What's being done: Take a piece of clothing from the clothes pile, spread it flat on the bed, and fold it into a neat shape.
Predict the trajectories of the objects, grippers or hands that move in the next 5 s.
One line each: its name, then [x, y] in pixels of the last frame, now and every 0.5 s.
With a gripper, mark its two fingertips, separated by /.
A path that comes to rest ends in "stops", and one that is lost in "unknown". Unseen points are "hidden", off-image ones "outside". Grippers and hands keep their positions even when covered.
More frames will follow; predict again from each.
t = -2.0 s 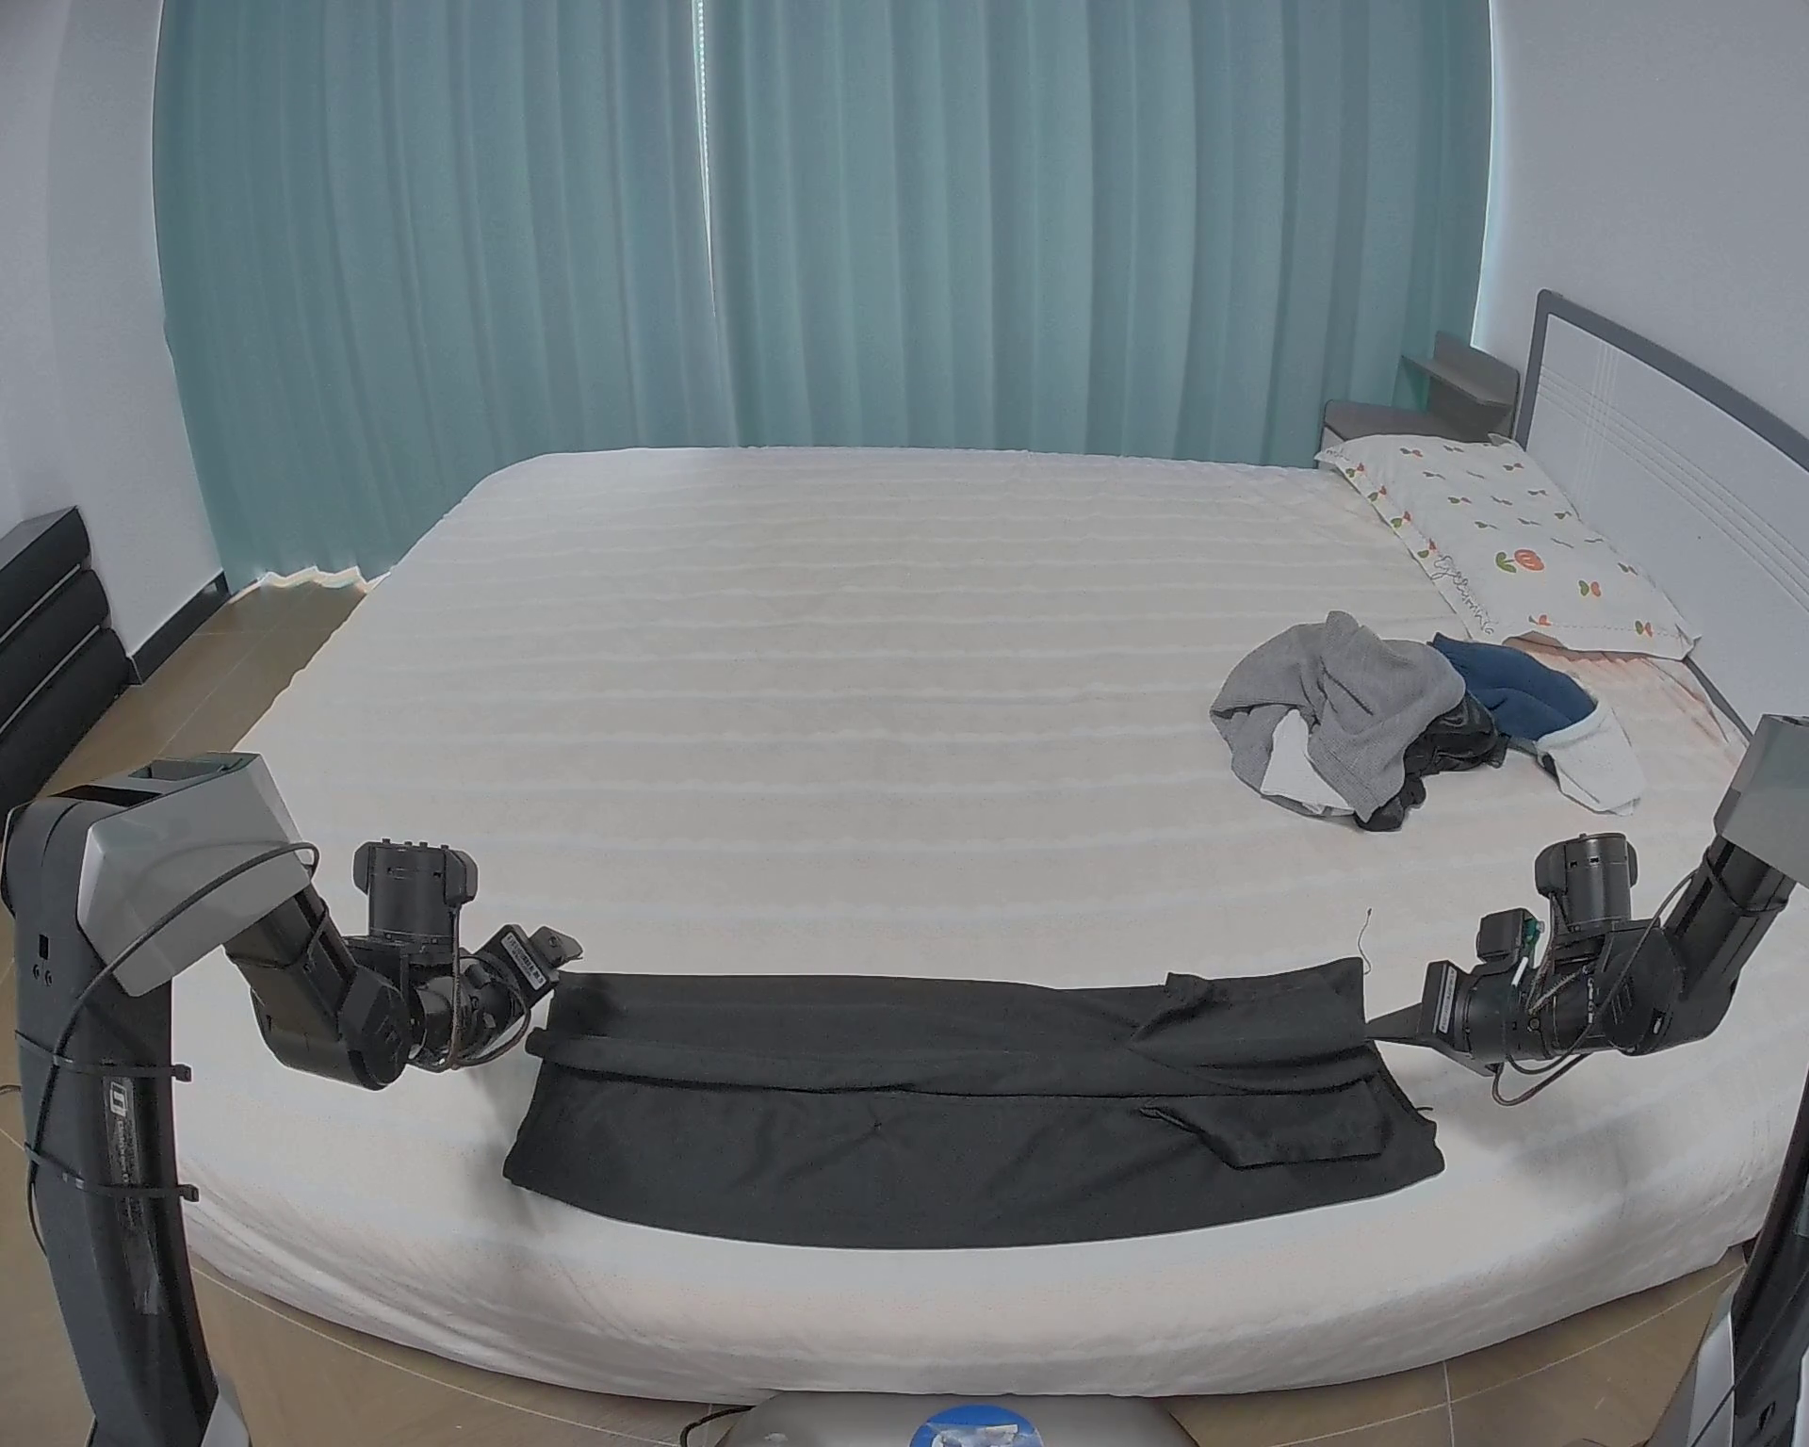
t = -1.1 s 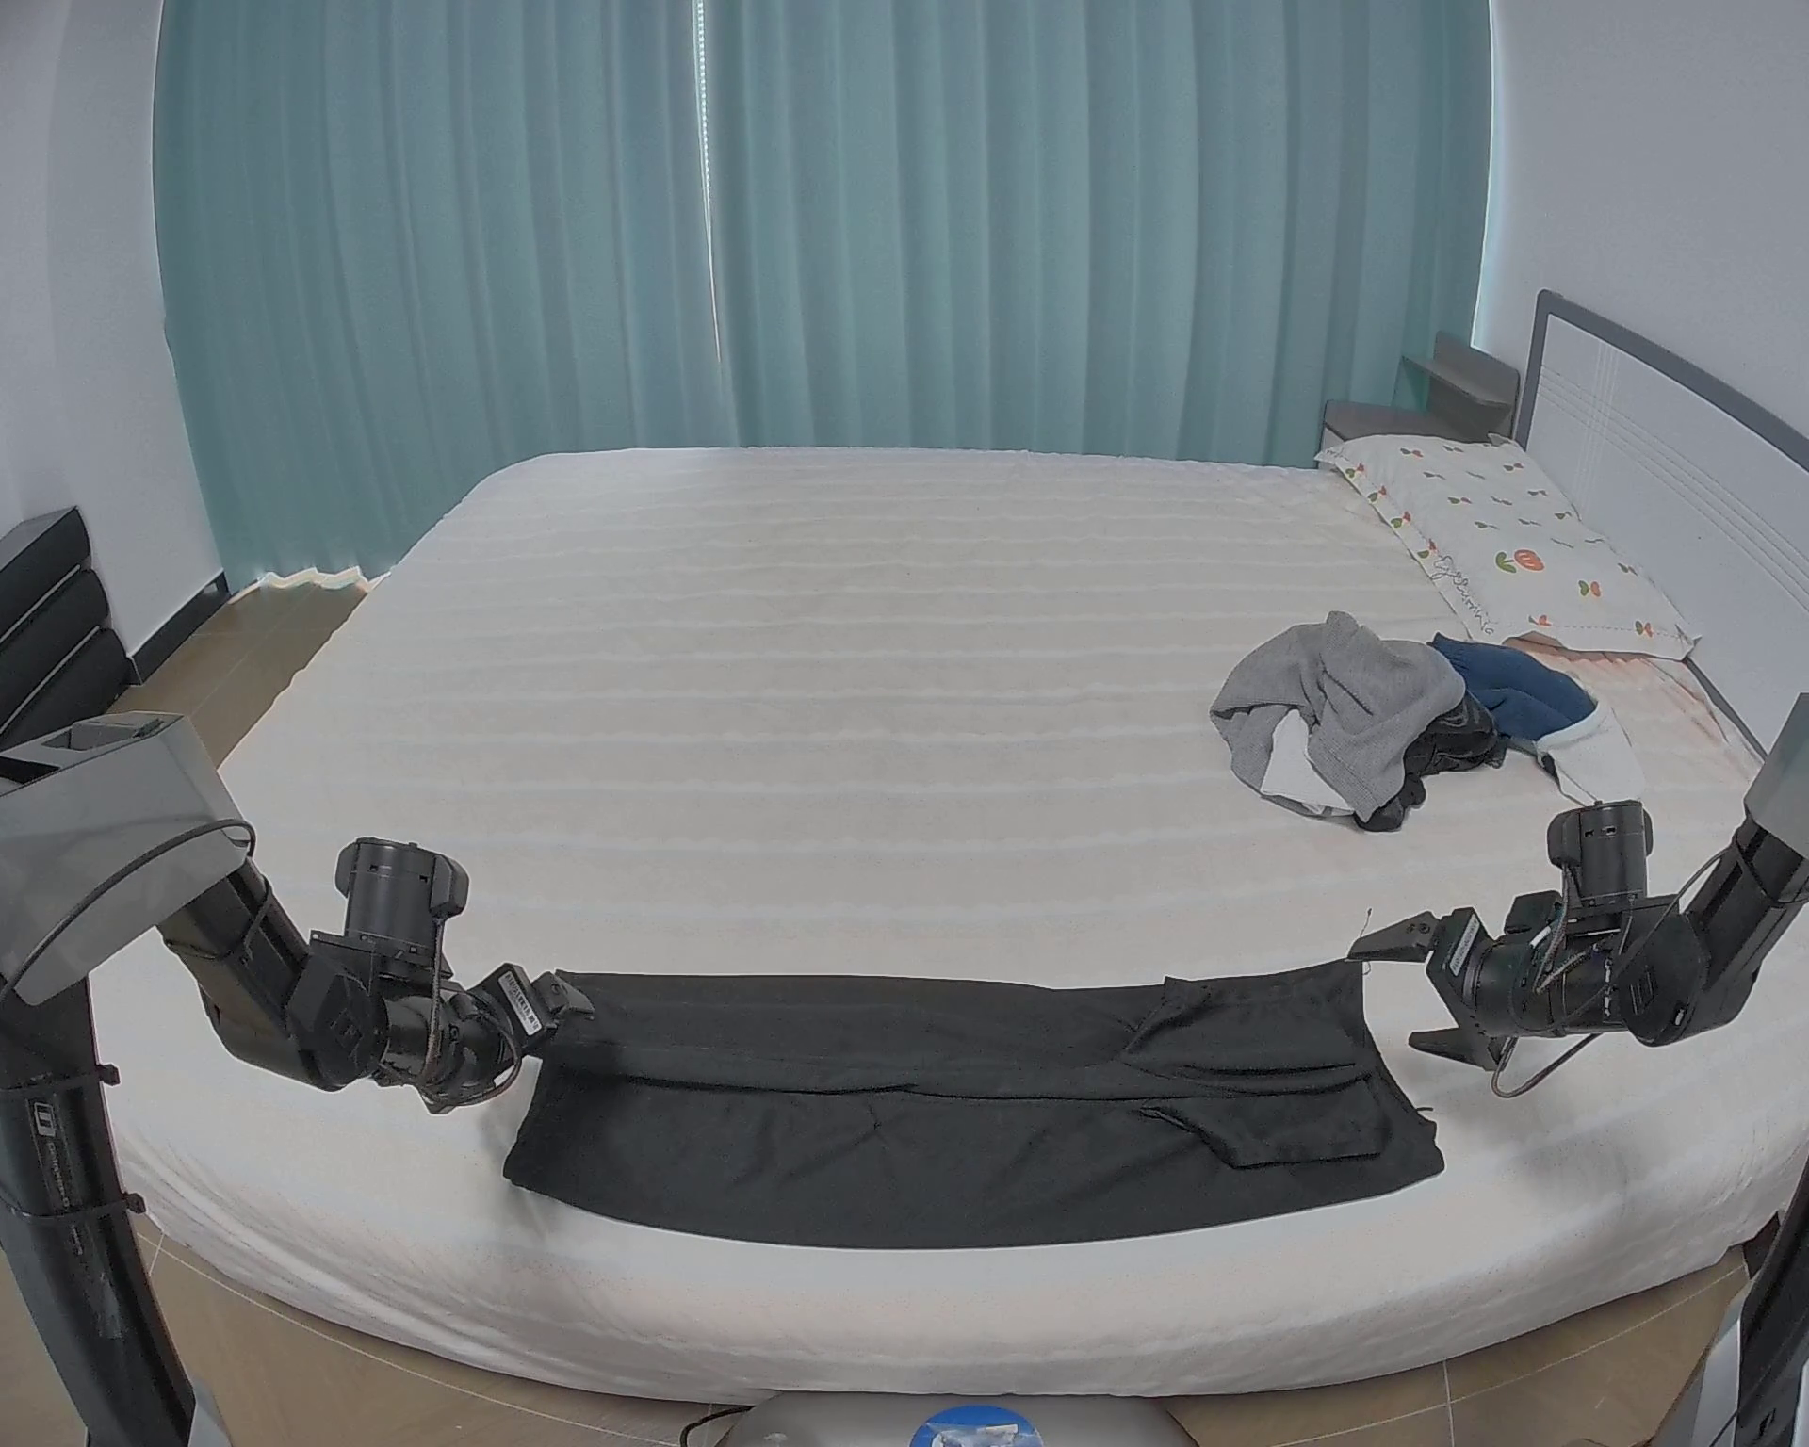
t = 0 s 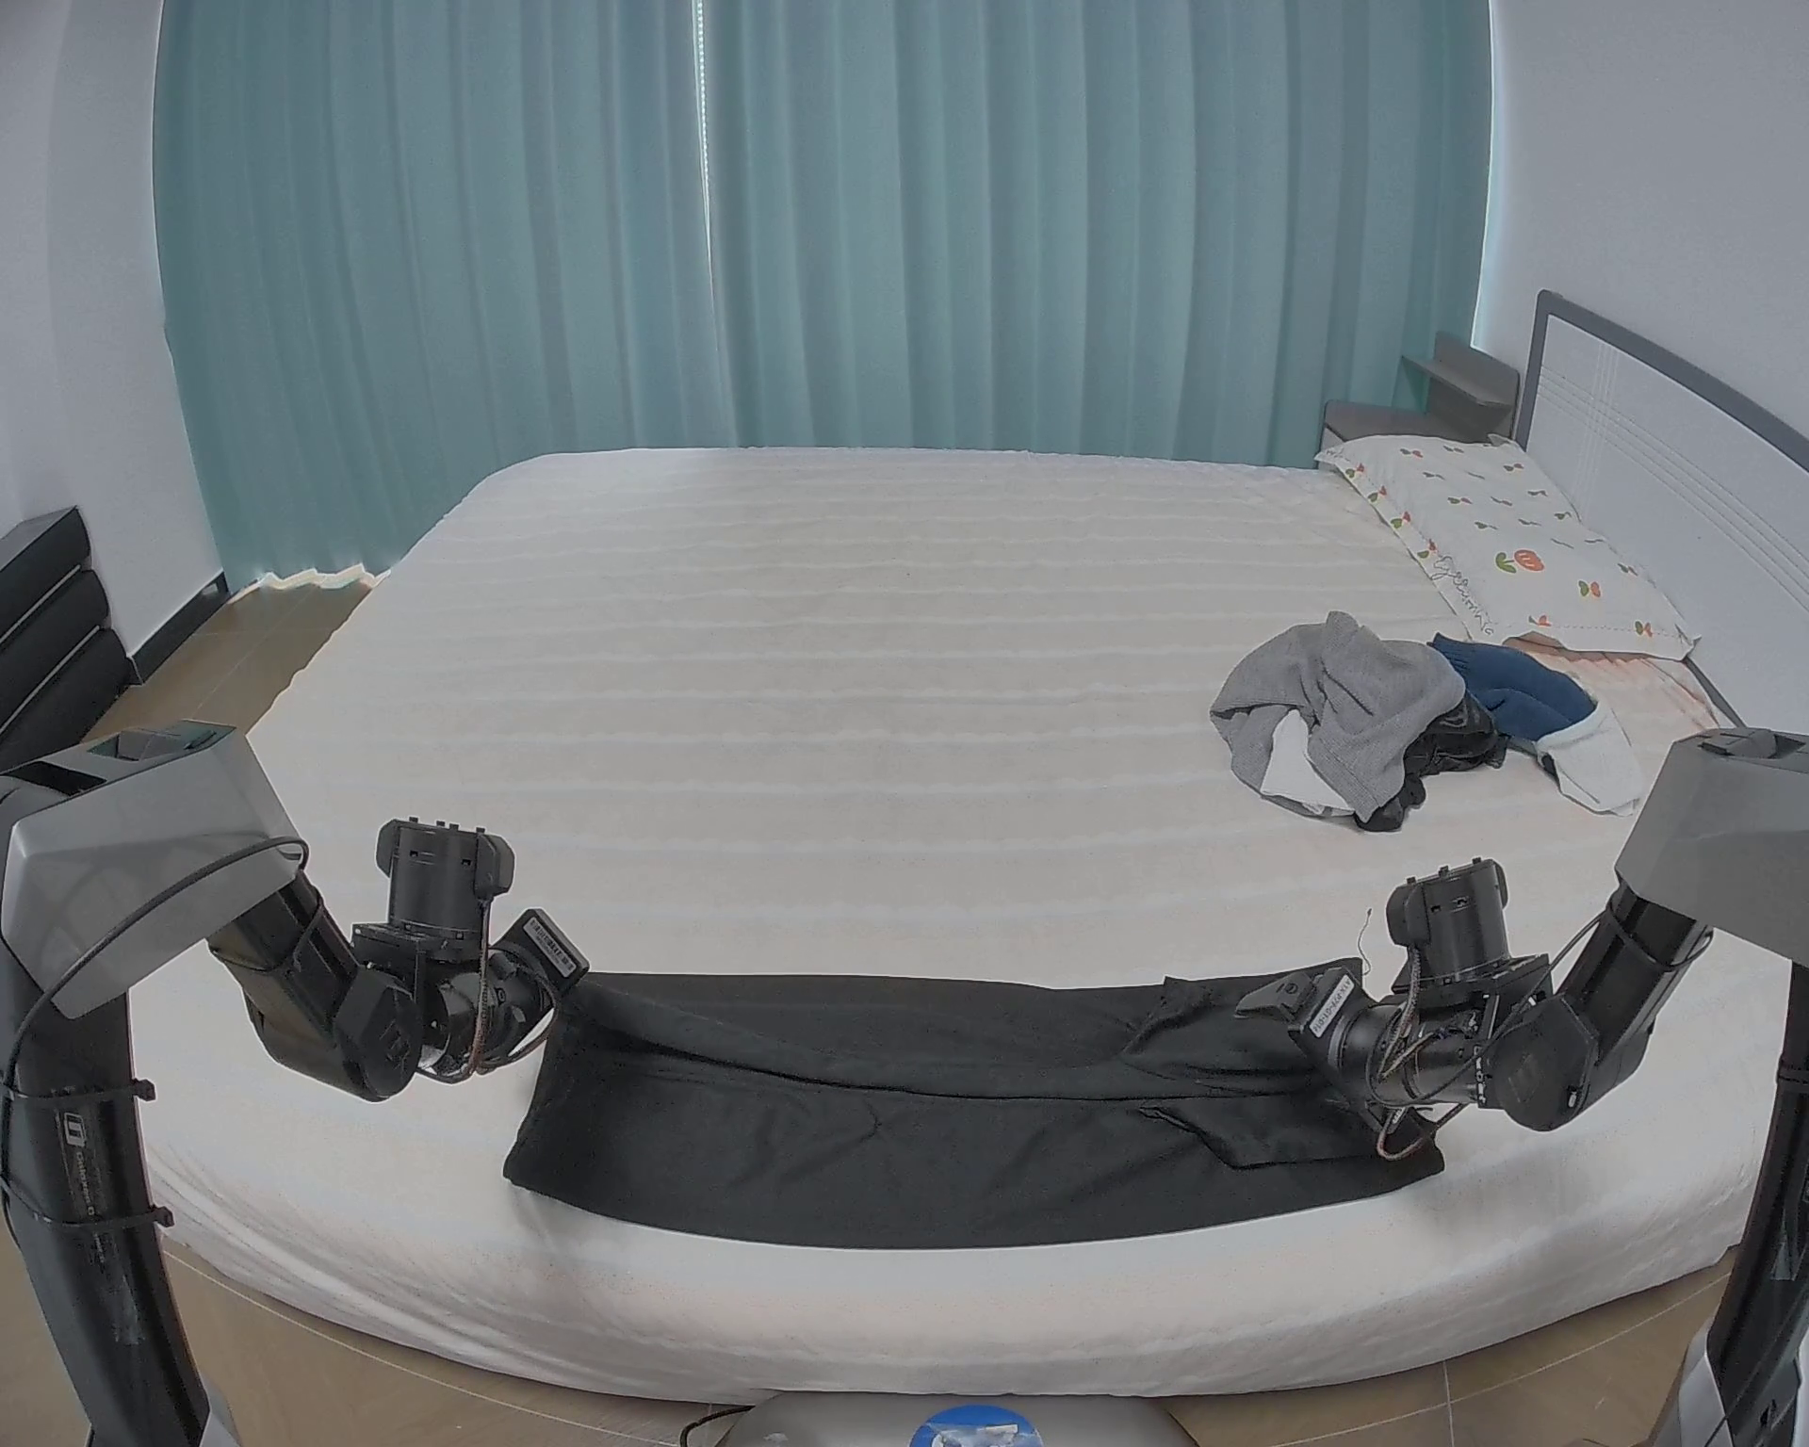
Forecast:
robot's left gripper: [557, 982]/[562, 977] [557, 977]/[562, 972] [555, 975]/[559, 970] [548, 921]/[552, 917] [535, 939]/[539, 935] [530, 1047]/[539, 1041] [477, 1083]/[569, 1020] [488, 995]/[567, 917] [531, 994]/[588, 941] [546, 986]/[551, 982] [520, 1031]/[596, 956]
robot's right gripper: [1246, 996]/[1322, 1081] [1246, 991]/[1308, 1066] [1285, 1016]/[1290, 1021] [1281, 924]/[1285, 930] [1298, 933]/[1302, 938] [1296, 1036]/[1312, 1048] [1315, 956]/[1389, 1027] [1339, 907]/[1403, 981] [1325, 907]/[1380, 989] [1338, 921]/[1379, 1017] [1341, 911]/[1379, 1008]

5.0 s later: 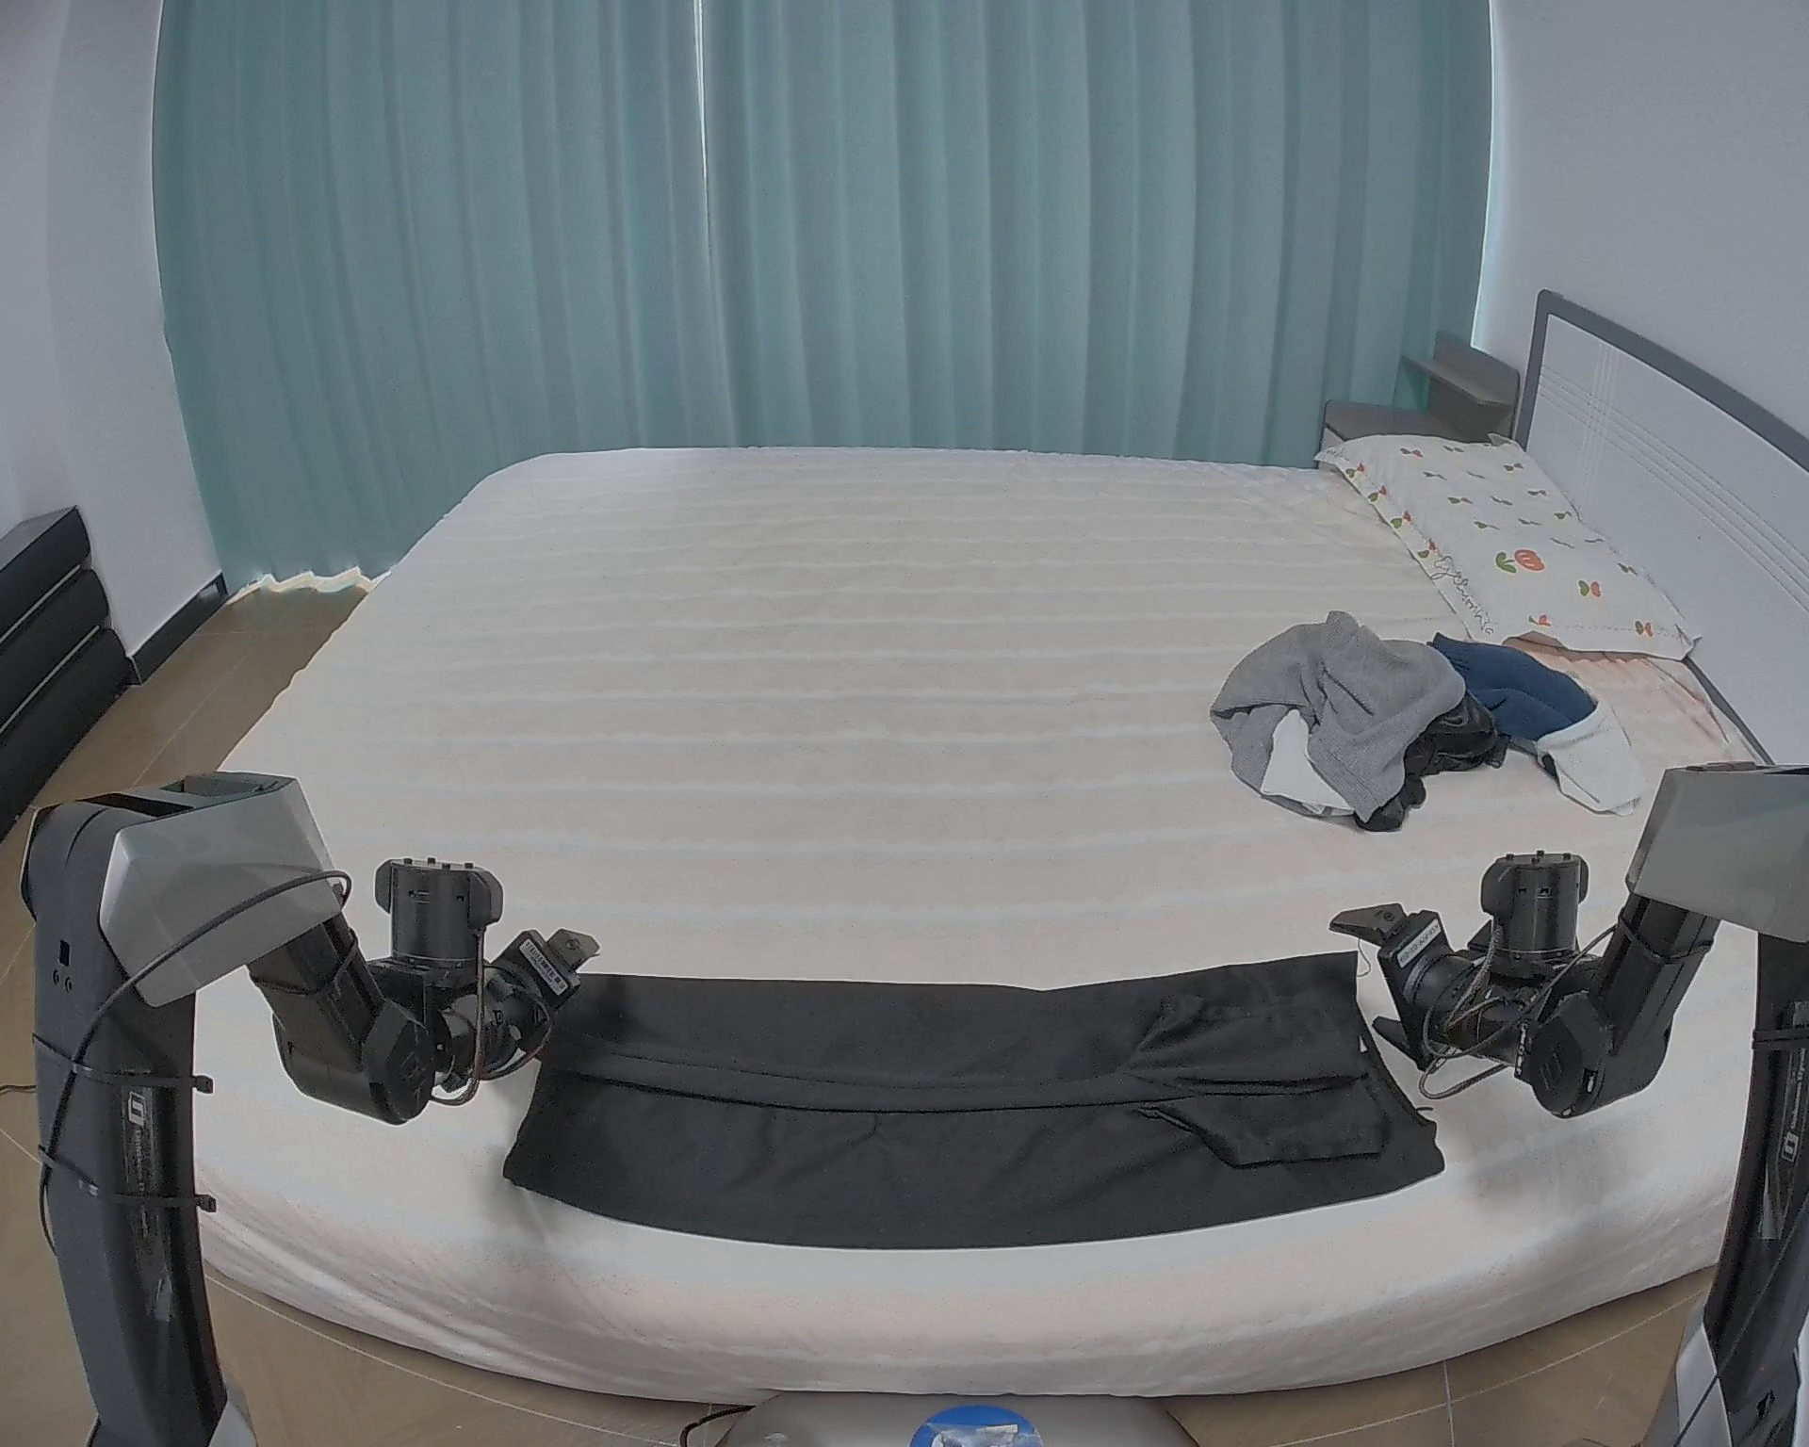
black trousers: [975, 1102] [975, 1102] [975, 1102] [975, 1102] [973, 1098] [960, 1083] [943, 1066] [927, 1049] [877, 1049] [824, 1060] [808, 1068]
robot's left gripper: [520, 1031]/[596, 956] [531, 1035]/[626, 994] [543, 1051]/[644, 1029] [583, 1040]/[591, 1038] [579, 1034]/[587, 1032] [592, 1008]/[600, 1005] [630, 978]/[639, 975] [689, 941]/[699, 938] [794, 922]/[805, 919] [885, 933]/[896, 929] [877, 964]/[978, 927]

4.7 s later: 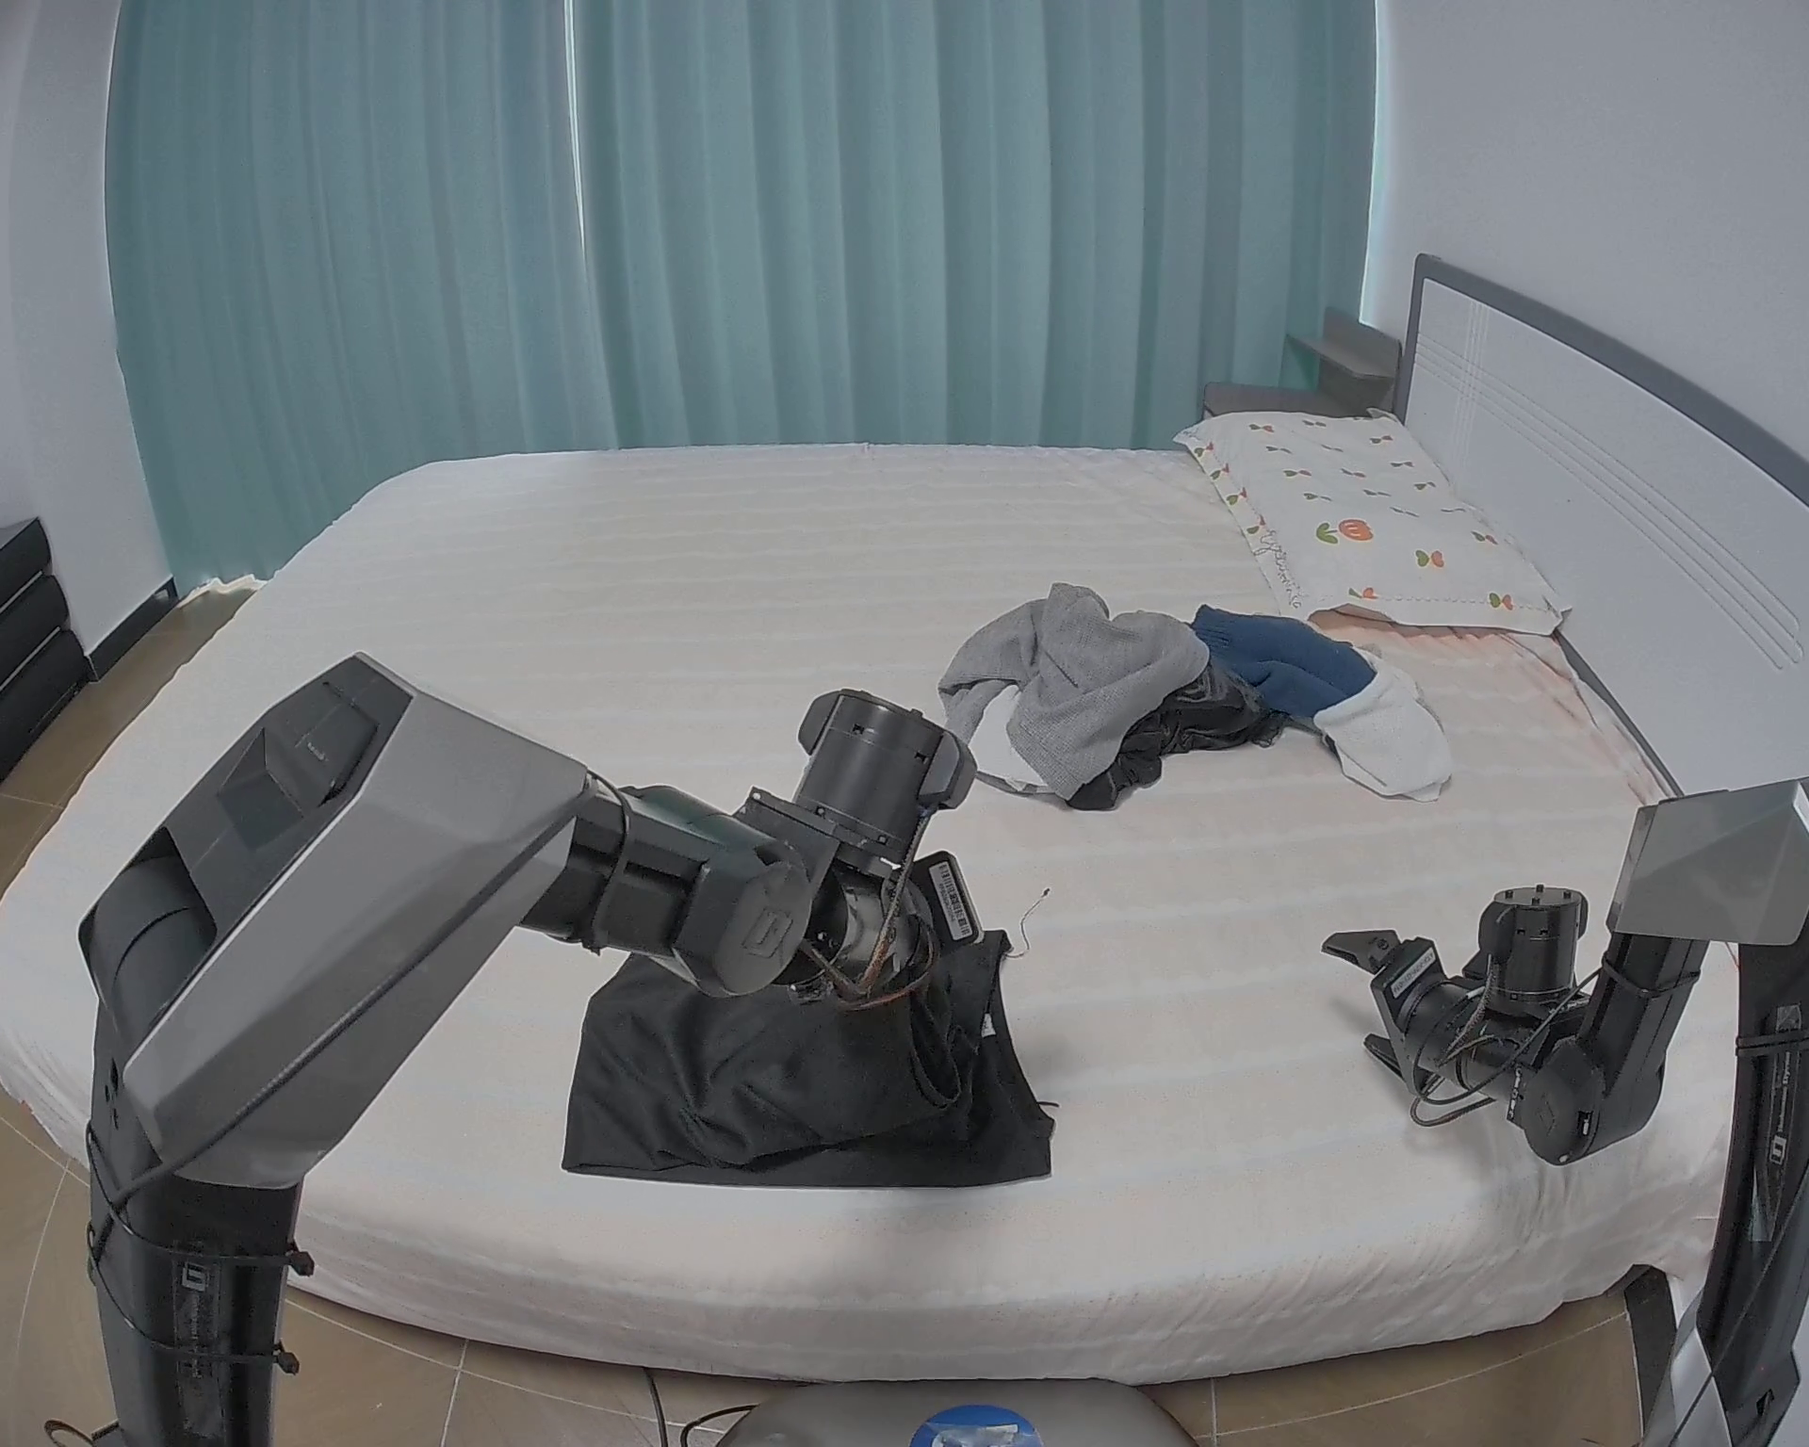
black trousers: [808, 1065] [808, 1070] [808, 1071] [815, 1071] [882, 1074] [1006, 1074] [1033, 1081] [1049, 1085] stops
robot's left gripper: [904, 938]/[914, 934] [855, 973]/[992, 919] [718, 1006]/[842, 926] [601, 1021]/[679, 912] [564, 1049]/[635, 945] [561, 1062]/[631, 959] stops
robot's right gripper: [1333, 934]/[1370, 1028] [1332, 935]/[1370, 1029] [1328, 940]/[1369, 1031] [1249, 959]/[1311, 1030] [1152, 948]/[1233, 1007] [1102, 919]/[1190, 966] [1135, 903]/[1220, 949] [1140, 911]/[1223, 957] [1185, 943]/[1198, 951] [1242, 912]/[1246, 915] [1207, 893]/[1281, 944]

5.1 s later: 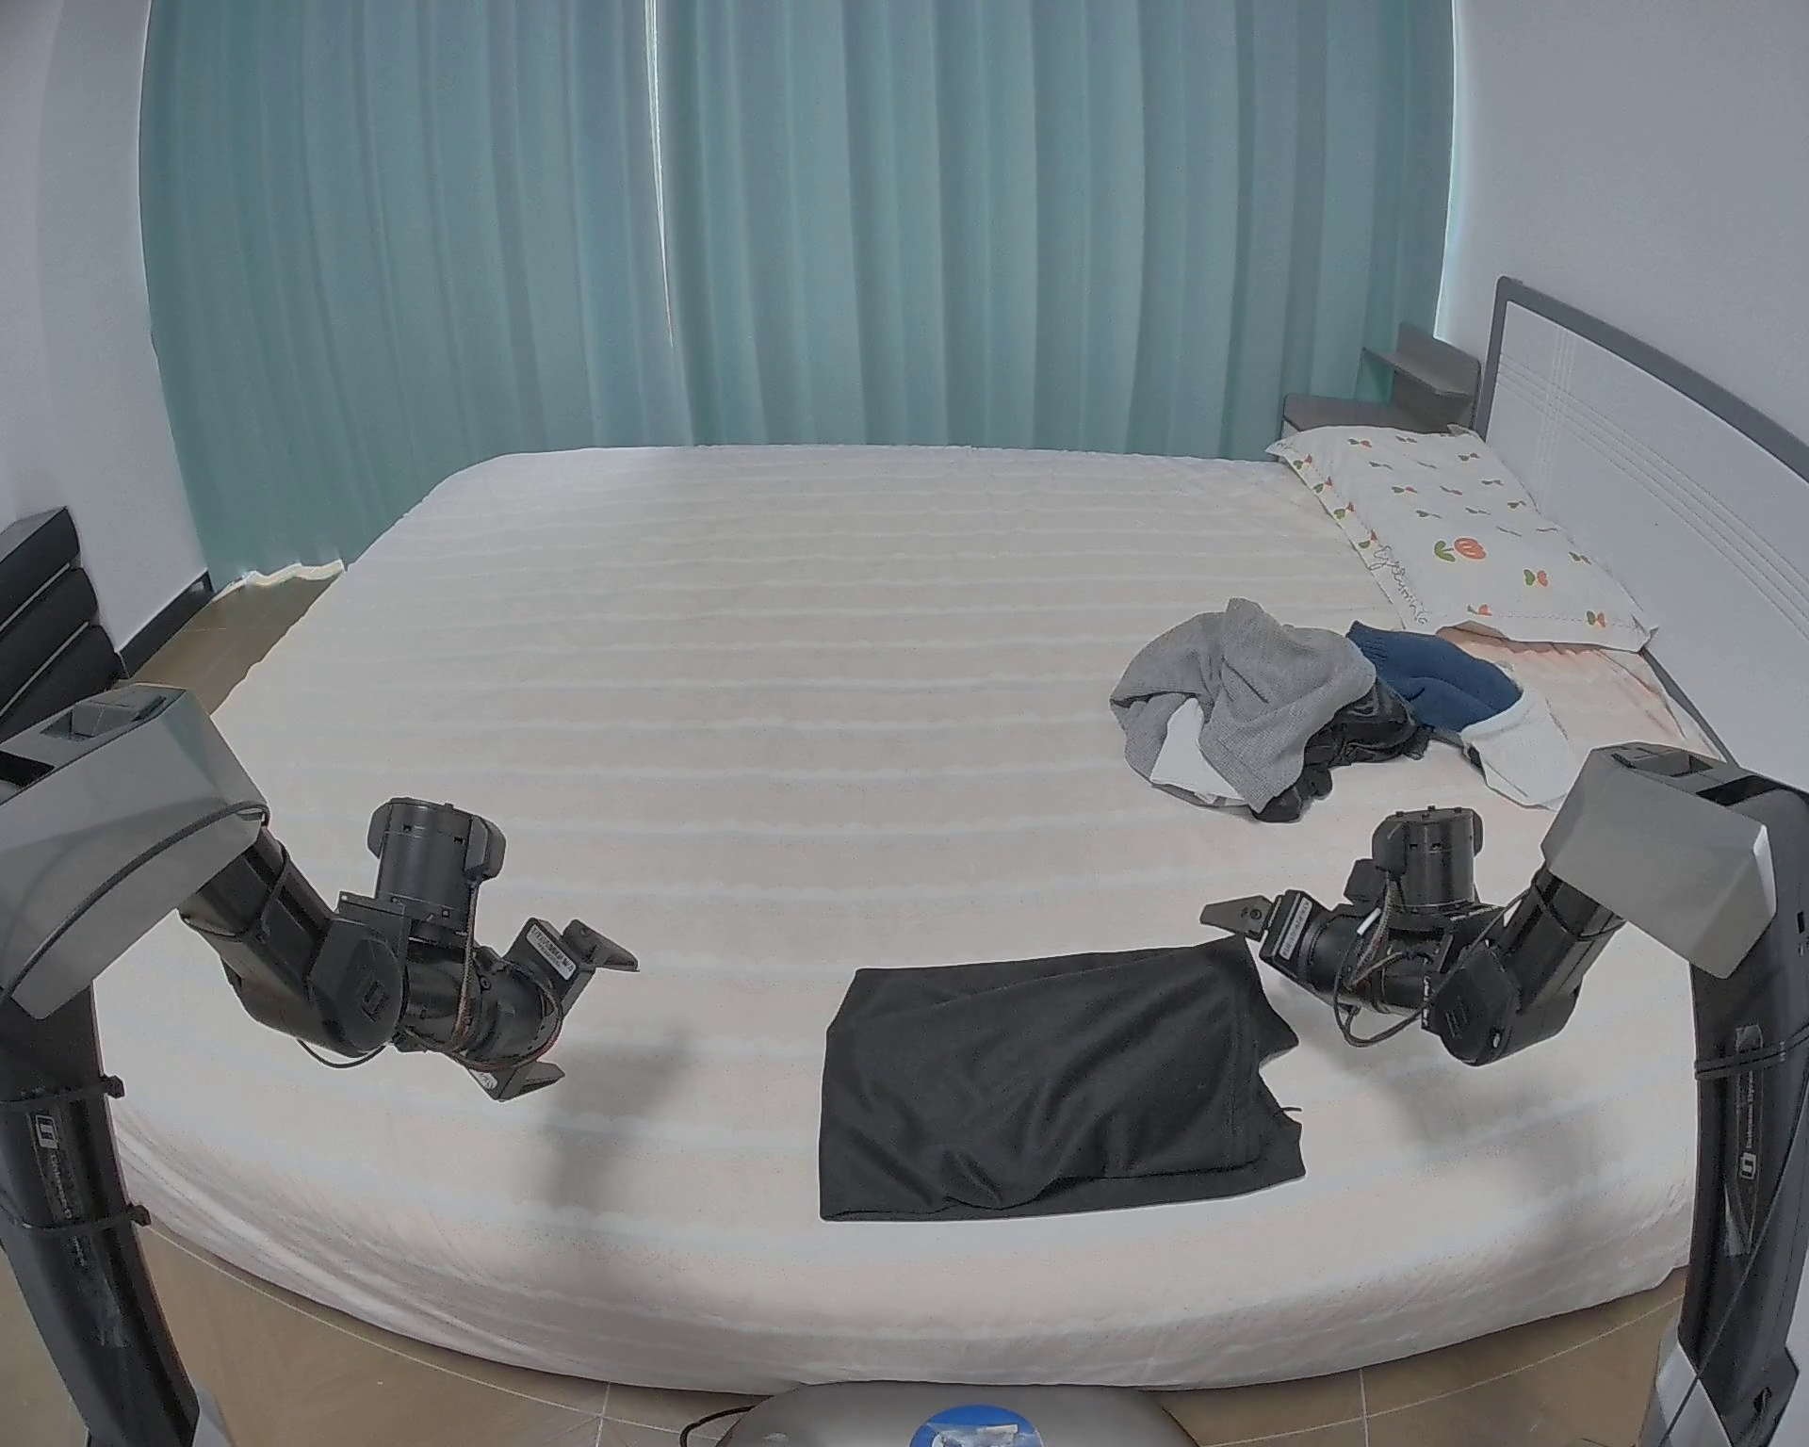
robot's right gripper: [1211, 913]/[1286, 964] [1207, 1042]/[1282, 1078] [1190, 1094]/[1268, 1121] [1185, 1086]/[1263, 1113] [1248, 1101]/[1252, 1103] [1300, 1116]/[1304, 1117] [1290, 1121]/[1325, 1126] [1257, 966]/[1331, 998] [1213, 920]/[1280, 958] [1260, 941]/[1264, 943] [1273, 929]/[1278, 932]

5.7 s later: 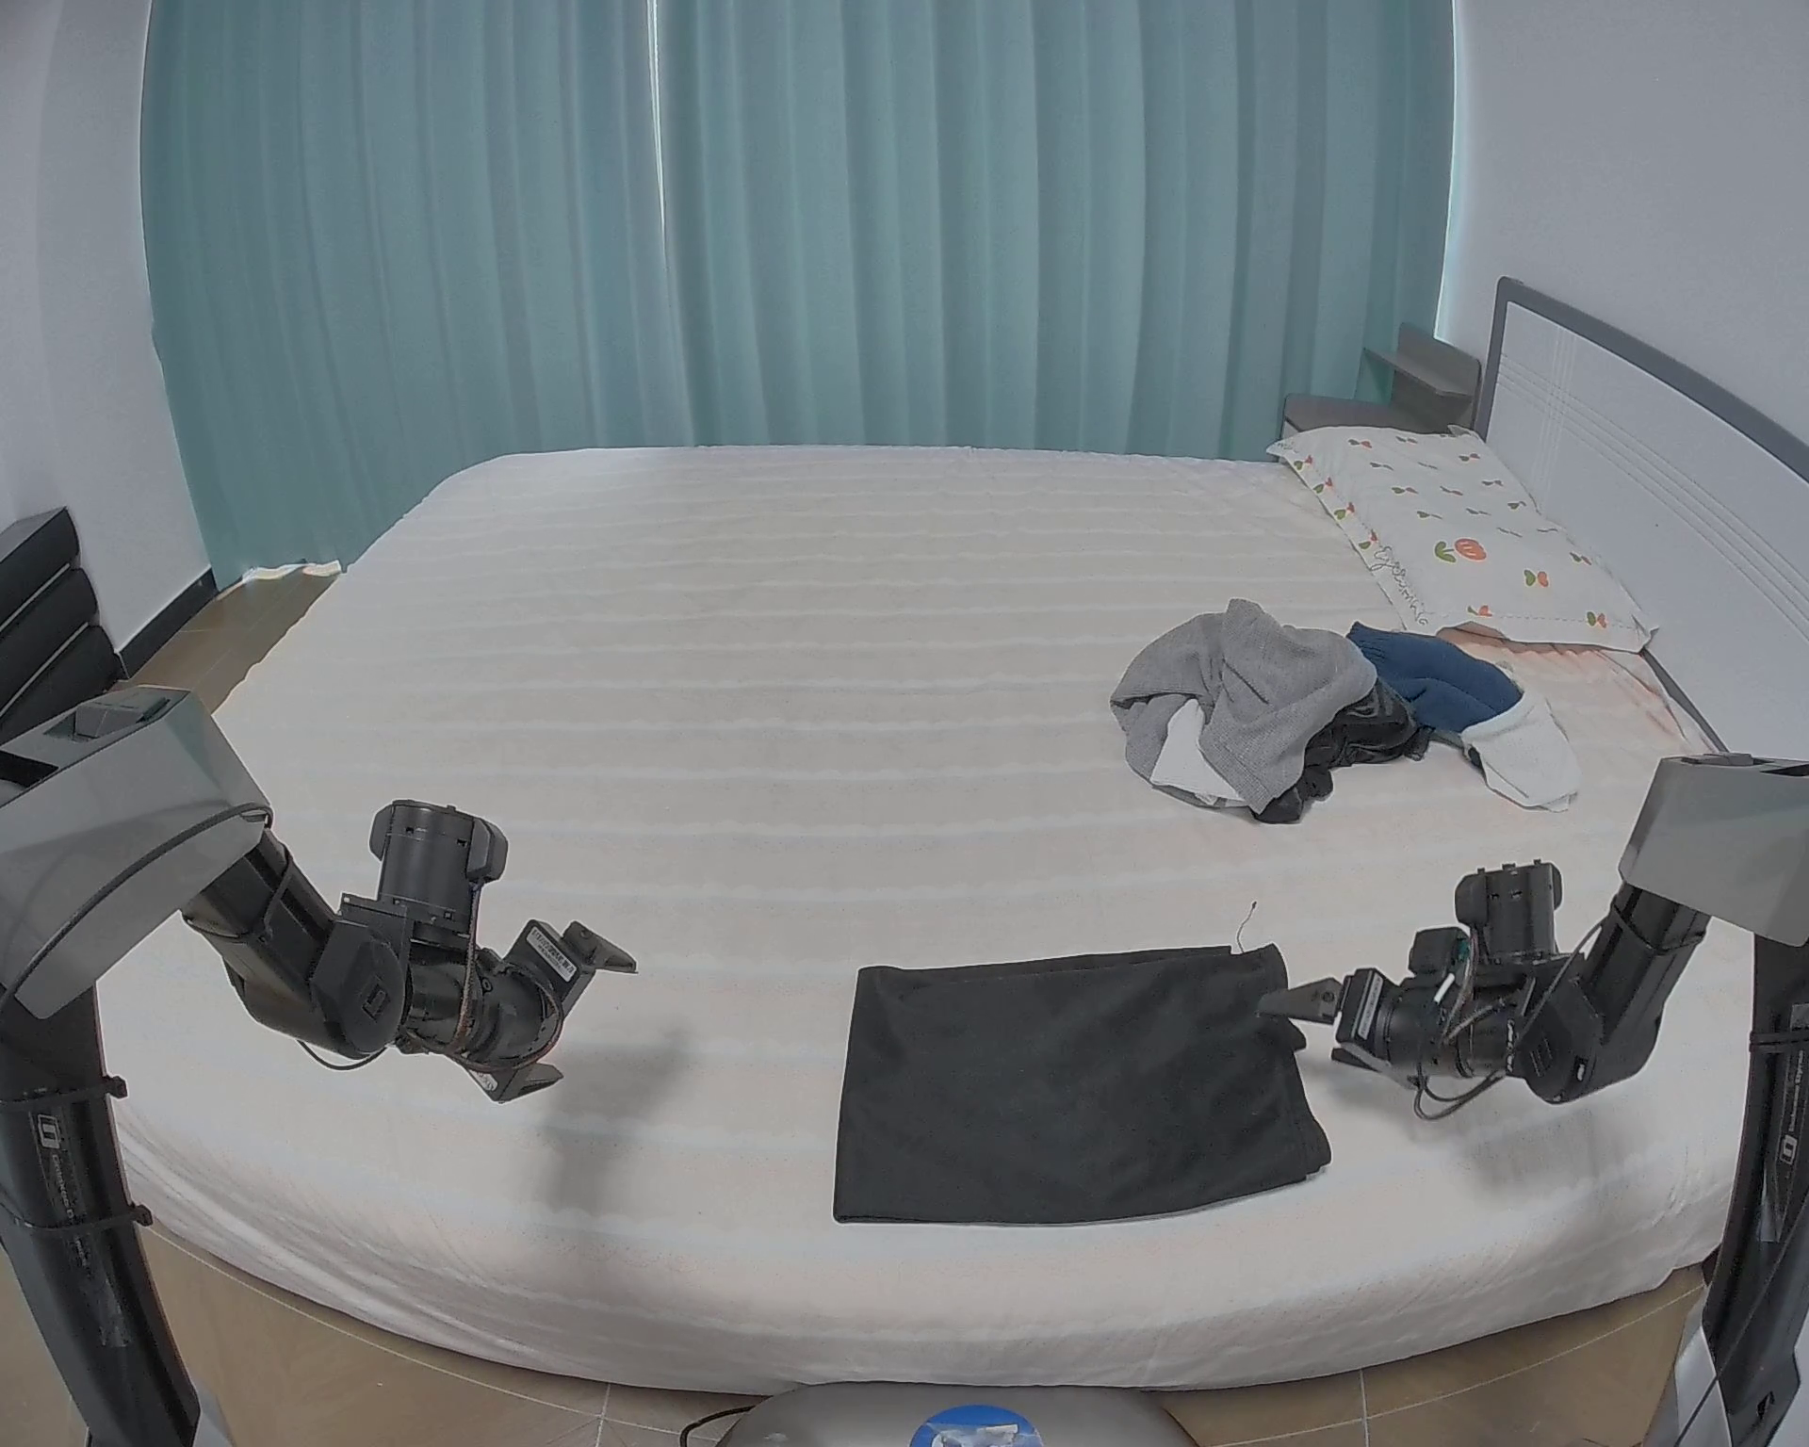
black trousers: [1077, 1088] [1077, 1088] [1077, 1088] [1023, 1091] [968, 1095] [920, 1101] [896, 1108] stops
robot's left gripper: [559, 1072]/[630, 970] [559, 1073]/[630, 970] [559, 1073]/[630, 970] [561, 1069]/[632, 966] [593, 1079]/[670, 978] [620, 1059]/[716, 981] [633, 1071]/[739, 1030] [643, 1089]/[750, 1049] [682, 1072]/[689, 1070] stops
robot's right gripper: [1268, 1012]/[1339, 1058] [1284, 1131]/[1322, 1145] [1313, 1155]/[1329, 1160] [1309, 1059]/[1374, 1109] [1336, 948]/[1378, 1023] [1330, 970]/[1368, 1045] [1326, 994]/[1364, 1067] stops

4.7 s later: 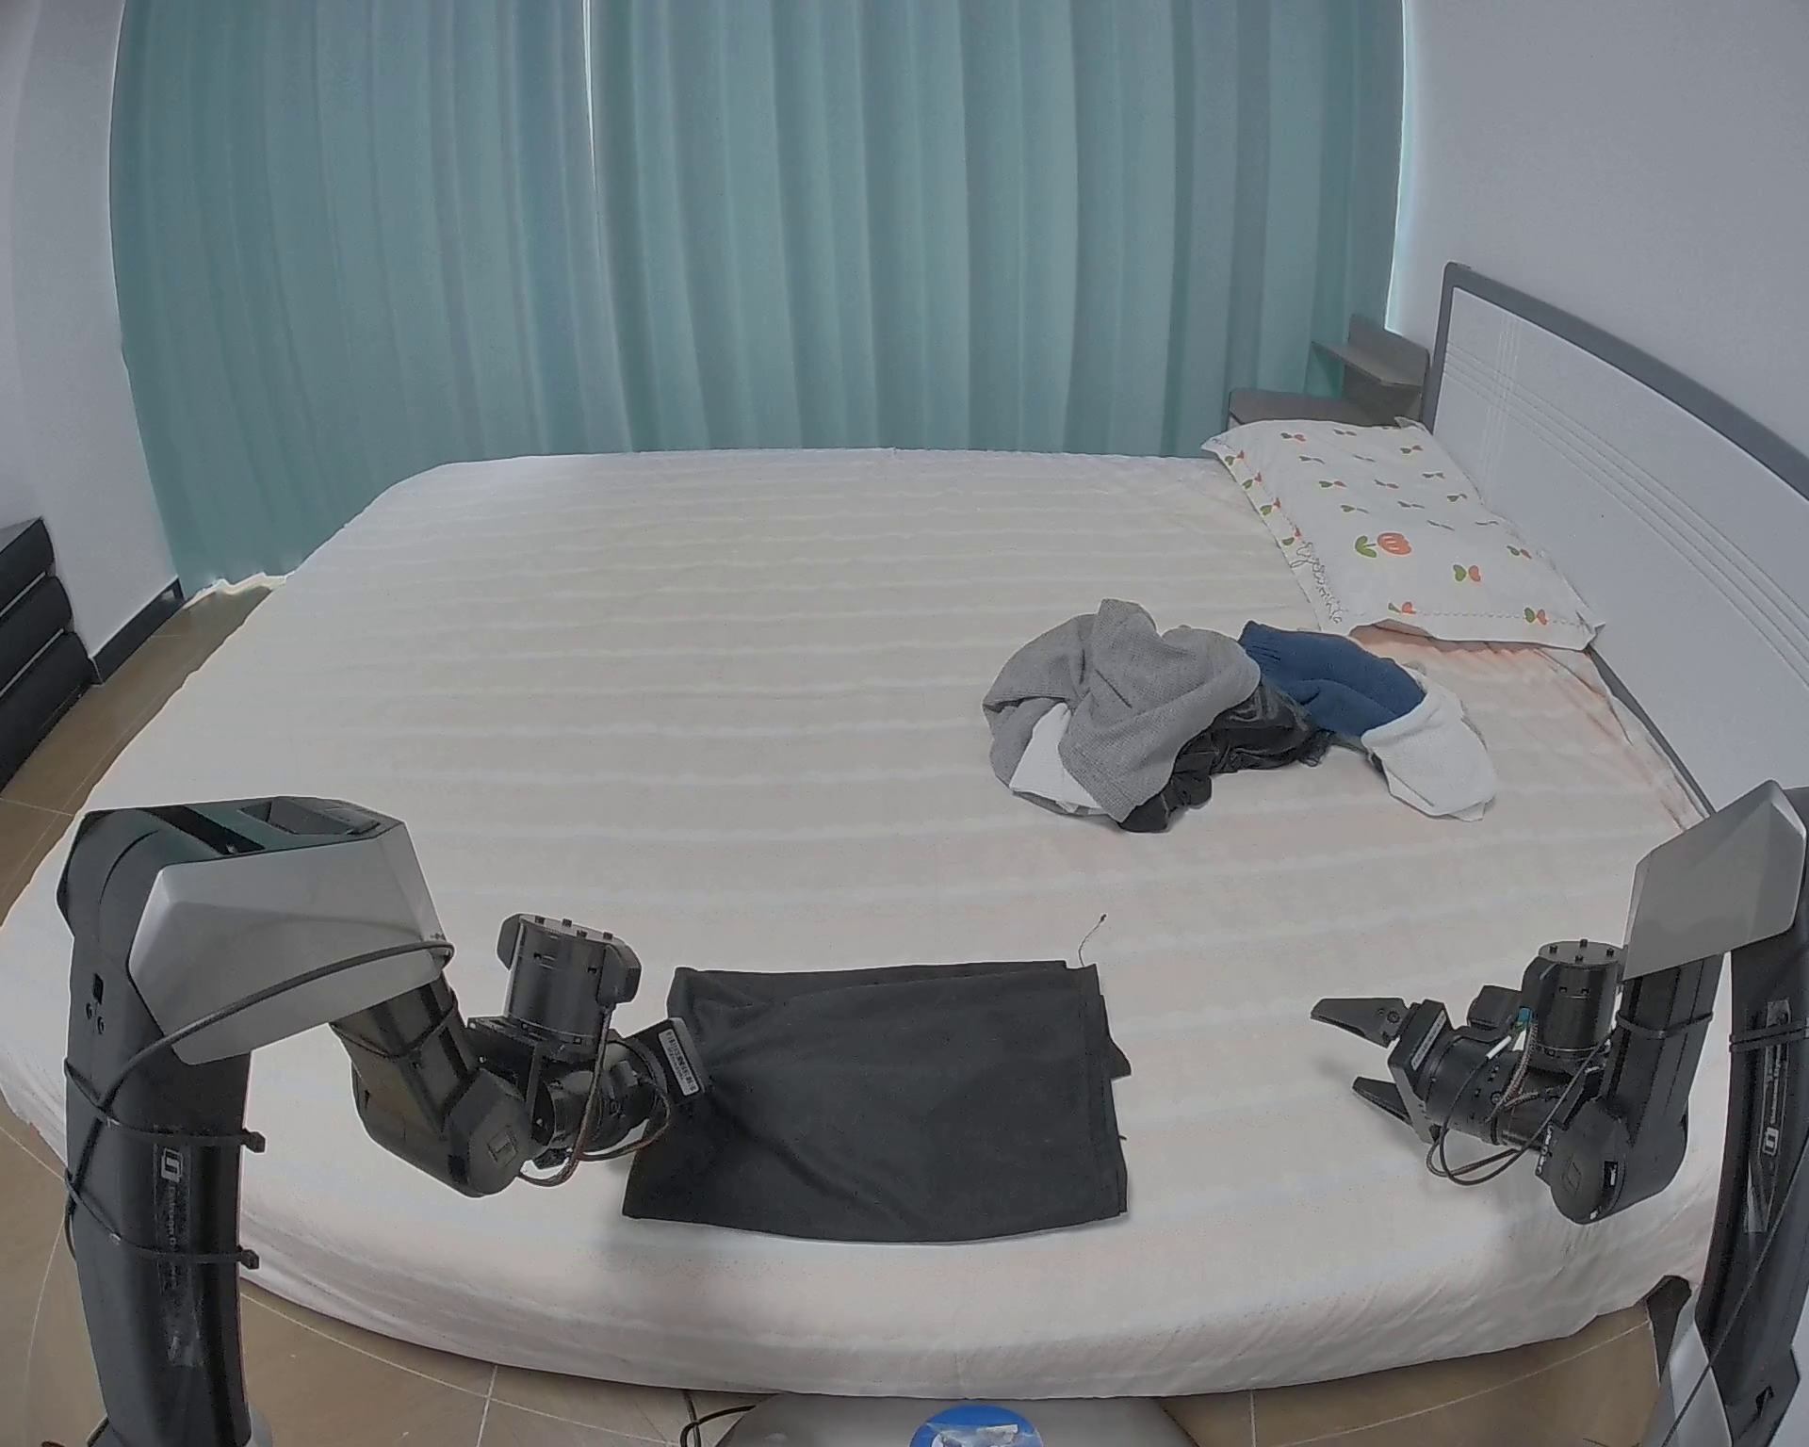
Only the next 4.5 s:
black trousers: [882, 1102] [896, 1112] [900, 1113] [900, 1115] [885, 1119] [882, 1122] [879, 1130] stops
robot's left gripper: [675, 1071]/[683, 1068] [677, 1066]/[684, 1063] [672, 1071]/[680, 1067] [668, 1075]/[675, 1071] [652, 1079]/[658, 1074] [649, 1089]/[656, 1085] [648, 1096]/[655, 1091] [646, 1102]/[664, 1091] [574, 1115]/[675, 1043] [434, 953]/[529, 857]
robot's right gripper: [1325, 997]/[1363, 1070] [1325, 996]/[1363, 1070] [1310, 1002]/[1354, 1074] [1254, 1011]/[1311, 1077] [1197, 1011]/[1265, 1074] [1157, 993]/[1232, 1054] [1129, 994]/[1209, 1054] [1120, 1001]/[1200, 1059] [1147, 1003]/[1228, 1060] [1300, 902]/[1387, 946]

